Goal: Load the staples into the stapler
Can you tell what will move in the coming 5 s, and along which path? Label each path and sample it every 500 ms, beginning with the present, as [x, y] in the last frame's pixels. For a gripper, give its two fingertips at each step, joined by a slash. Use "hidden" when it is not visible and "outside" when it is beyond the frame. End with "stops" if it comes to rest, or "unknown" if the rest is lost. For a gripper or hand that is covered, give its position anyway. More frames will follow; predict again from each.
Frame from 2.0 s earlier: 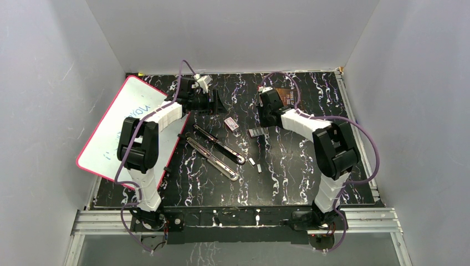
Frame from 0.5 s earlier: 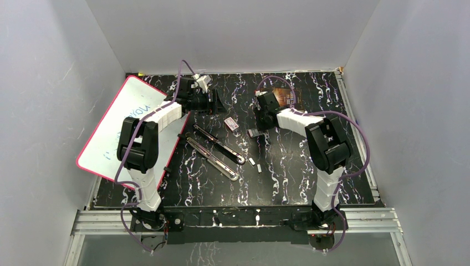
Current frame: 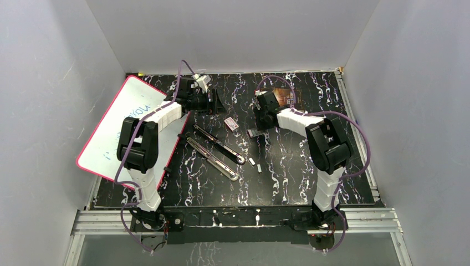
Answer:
robot's left gripper: [215, 113]/[226, 111] [215, 113]/[226, 111] [215, 113]/[226, 111] [215, 113]/[226, 111] [215, 113]/[226, 111] [215, 113]/[226, 111] [214, 112]/[226, 111] [214, 112]/[226, 111] [214, 112]/[225, 111] [205, 105]/[219, 104] [183, 113]/[202, 109]
robot's right gripper: [258, 128]/[262, 127] [256, 127]/[262, 126] [257, 127]/[261, 127] [256, 128]/[261, 127] [256, 129]/[260, 128] [258, 129]/[259, 129] [258, 129]/[258, 129] [258, 125]/[258, 125] [260, 127]/[260, 127] [257, 162]/[257, 162] [246, 184]/[246, 184]

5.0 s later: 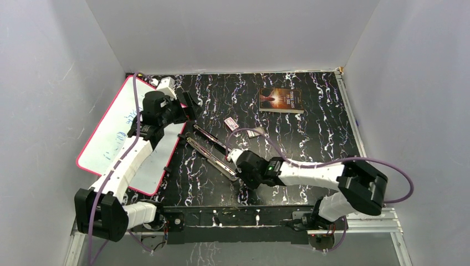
robot's left gripper: [184, 112]/[203, 108] [182, 120]/[201, 117] [183, 122]/[202, 119] [185, 122]/[203, 119] [186, 123]/[204, 120] [186, 122]/[204, 120] [193, 124]/[209, 122] [197, 132]/[211, 131] stops
robot's right gripper: [247, 183]/[247, 183] [241, 182]/[243, 181] [245, 178]/[246, 176] [245, 180]/[246, 178] [245, 181]/[247, 180] [248, 178]/[248, 178] [256, 172]/[256, 172] [254, 167]/[254, 167] [252, 174]/[256, 171] stops

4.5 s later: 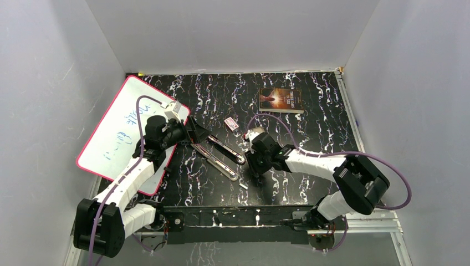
robot's left gripper: [198, 132]/[211, 131] [198, 132]/[211, 132] [197, 133]/[211, 133] [197, 134]/[211, 133] [197, 134]/[211, 133] [197, 134]/[211, 133] [198, 128]/[212, 128] [200, 110]/[208, 126] [209, 123]/[209, 142] [219, 132]/[218, 147] [220, 135]/[219, 146]
robot's right gripper: [250, 172]/[255, 169] [251, 173]/[256, 170] [252, 174]/[257, 170] [252, 175]/[257, 172] [253, 176]/[257, 174] [254, 177]/[257, 175] [254, 166]/[255, 165] [233, 143]/[234, 142] [221, 147]/[222, 145] [219, 146]/[220, 144] [217, 146]/[218, 143]

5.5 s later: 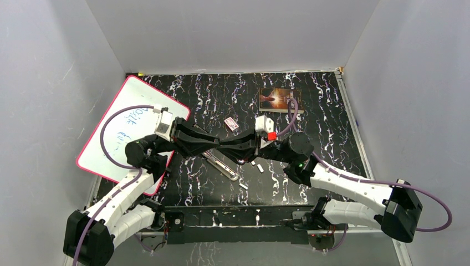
short grey staple strip: [218, 143] hidden hidden hidden hidden hidden hidden [209, 184] stops
robot's left gripper: [219, 139]/[219, 142] [220, 141]/[219, 145] [224, 144]/[225, 147] [227, 170]/[228, 173] [217, 180]/[217, 183] [213, 182]/[212, 185] [214, 181]/[214, 187] [226, 154]/[228, 164] [215, 133]/[231, 147] [191, 123]/[211, 127] [196, 126]/[215, 130]
robot's right gripper: [217, 145]/[217, 143] [219, 156]/[224, 133] [239, 139]/[255, 127] [260, 132]/[276, 130] [261, 132]/[277, 131] [258, 135]/[275, 132] [259, 137]/[275, 134] [259, 141]/[277, 139] [258, 144]/[276, 143] [253, 154]/[270, 150] [243, 175]/[256, 166]

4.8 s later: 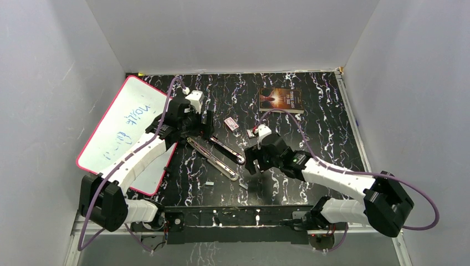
silver staple strip: [243, 186] hidden hidden hidden hidden hidden hidden hidden [234, 151] [228, 152] [227, 151]
robot's left gripper: [195, 125]/[214, 129] [196, 126]/[215, 130] [196, 125]/[215, 130] [195, 126]/[215, 130] [195, 127]/[215, 131] [195, 126]/[215, 131] [196, 126]/[215, 130] [198, 118]/[217, 125] [206, 111]/[221, 124] [216, 118]/[223, 140] [218, 123]/[221, 148]
robot's right gripper: [246, 165]/[261, 158] [241, 186]/[250, 176] [240, 190]/[246, 182] [243, 189]/[248, 183] [242, 190]/[246, 184] [243, 189]/[246, 185] [244, 187]/[244, 187] [238, 178]/[238, 178] [242, 158]/[242, 158] [235, 151]/[235, 151] [230, 152]/[230, 152]

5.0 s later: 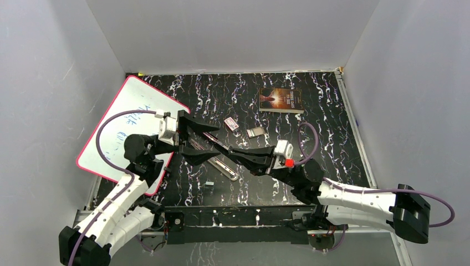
silver staple strip: [227, 151] [223, 152] [224, 152] [224, 152] [224, 151] [225, 151] [225, 151] [226, 150] [226, 145] [226, 141] hidden
robot's left gripper: [219, 127]/[220, 150] [226, 138]/[225, 156] [227, 143]/[226, 156] [227, 146]/[226, 154] [227, 147]/[227, 153] [227, 148]/[227, 152] [227, 148]/[227, 153] [228, 148]/[227, 152] [227, 139]/[227, 143] [226, 137]/[226, 141] [228, 158]/[229, 161]
robot's right gripper: [230, 150]/[230, 150] [225, 152]/[225, 152] [225, 153]/[225, 153] [225, 153]/[225, 153] [226, 151]/[226, 151] [226, 151]/[226, 151] [225, 154]/[227, 149] [231, 153]/[238, 138] [232, 143]/[244, 133] [252, 127]/[264, 125] [262, 128]/[273, 129]

